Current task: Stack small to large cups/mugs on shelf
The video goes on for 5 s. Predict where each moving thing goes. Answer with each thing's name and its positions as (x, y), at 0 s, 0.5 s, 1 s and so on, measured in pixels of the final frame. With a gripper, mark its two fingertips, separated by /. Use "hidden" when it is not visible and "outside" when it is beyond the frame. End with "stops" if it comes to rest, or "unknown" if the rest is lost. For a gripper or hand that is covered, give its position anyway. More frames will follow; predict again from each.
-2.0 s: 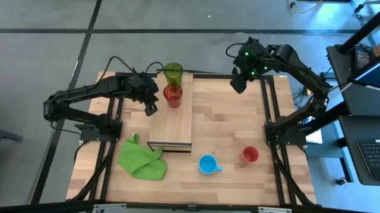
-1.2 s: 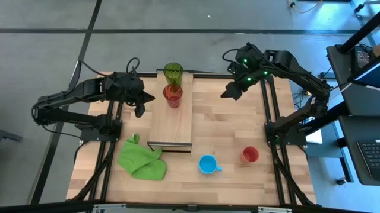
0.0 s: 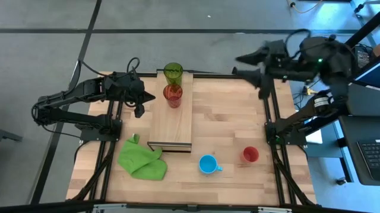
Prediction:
small opaque red cup: (249, 156) (249, 156) (249, 156) (249, 156) (249, 156) (249, 156) (249, 156) (248, 156) (246, 148) (237, 134) (201, 121)
robot's right gripper: (232, 73)/(234, 60) (255, 94)/(255, 94) (263, 133)/(264, 132) (258, 151)/(261, 149) (257, 152)/(263, 149) (255, 152)/(261, 150) (254, 154)/(260, 152) (255, 156)/(260, 154) (256, 153)/(257, 153) (247, 132)/(248, 132) (210, 107)/(210, 106)

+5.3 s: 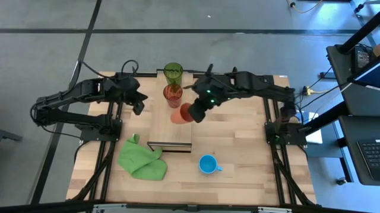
small opaque red cup: (182, 114) (176, 116) (173, 114) (173, 114) (172, 114) (174, 114) (173, 117) (173, 117) (173, 117) (172, 117) (171, 114)
robot's left gripper: (148, 97)/(148, 97) (148, 98)/(148, 98) (151, 108)/(151, 108) (159, 122)/(159, 122) (161, 117)/(161, 117) (166, 120)/(166, 120) (166, 120)/(166, 120) (163, 121)/(163, 121) (160, 115)/(160, 115) (164, 119)/(164, 119) (165, 120)/(165, 120)
robot's right gripper: (192, 107)/(192, 107) (182, 108)/(183, 108) (178, 108)/(179, 107) (178, 106)/(179, 106) (180, 108)/(180, 108) (179, 108)/(180, 107) (176, 110)/(177, 108) (177, 105)/(179, 104) (188, 118)/(188, 118) (181, 122)/(181, 122) (179, 117)/(180, 117)

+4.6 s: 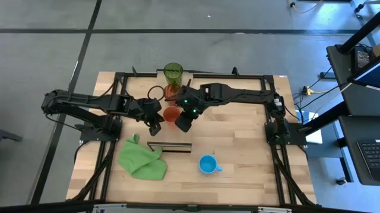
blue mug: (209, 164) (209, 164) (209, 164) (209, 164) (210, 164) (211, 164) (212, 164) (205, 155) (193, 140) (181, 129) (174, 130)
robot's left gripper: (165, 120)/(165, 120) (164, 120)/(164, 120) (158, 116)/(158, 116) (154, 120)/(154, 120) (147, 124)/(147, 124) (142, 122)/(142, 122) (142, 121)/(142, 121) (142, 119)/(142, 119) (142, 118)/(142, 118) (142, 116)/(142, 116) (143, 115)/(143, 115)
robot's right gripper: (180, 121)/(180, 121) (180, 116)/(180, 115) (192, 120)/(193, 120) (209, 130)/(211, 125) (210, 152)/(216, 145) (212, 158)/(219, 153) (214, 160)/(220, 155) (215, 152)/(215, 152) (208, 130)/(208, 130) (184, 121)/(184, 121) (178, 121)/(178, 120)

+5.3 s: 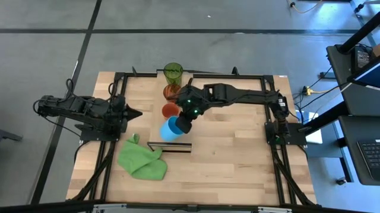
robot's left gripper: (143, 114)/(143, 114) (142, 114)/(142, 114) (142, 114)/(142, 114) (142, 114)/(142, 114) (142, 114)/(142, 114) (143, 114)/(143, 114) (144, 115)/(144, 115) (150, 118)/(150, 118) (162, 126)/(162, 126) (162, 131)/(162, 131) (161, 127)/(161, 127)
robot's right gripper: (177, 121)/(177, 120) (175, 124)/(176, 123) (175, 124)/(176, 123) (174, 124)/(175, 122) (173, 125)/(176, 121) (171, 105)/(173, 100) (183, 135)/(184, 134) (177, 147)/(177, 147) (182, 142)/(182, 142) (189, 139)/(189, 139) (194, 123)/(195, 123)

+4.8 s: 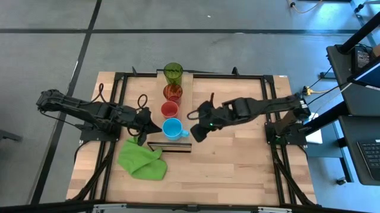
robot's left gripper: (162, 131)/(162, 131) (161, 127)/(161, 127) (160, 125)/(160, 125) (154, 119)/(154, 119) (111, 93)/(111, 93) (129, 103)/(129, 103) (144, 102)/(144, 102) (149, 107)/(149, 107) stops
robot's right gripper: (198, 127)/(198, 127) (185, 126)/(185, 126) (181, 129)/(181, 129) (198, 103)/(198, 103) (226, 103)/(225, 102) (248, 115)/(247, 114) (253, 123)/(253, 122) (244, 128)/(244, 127) stops

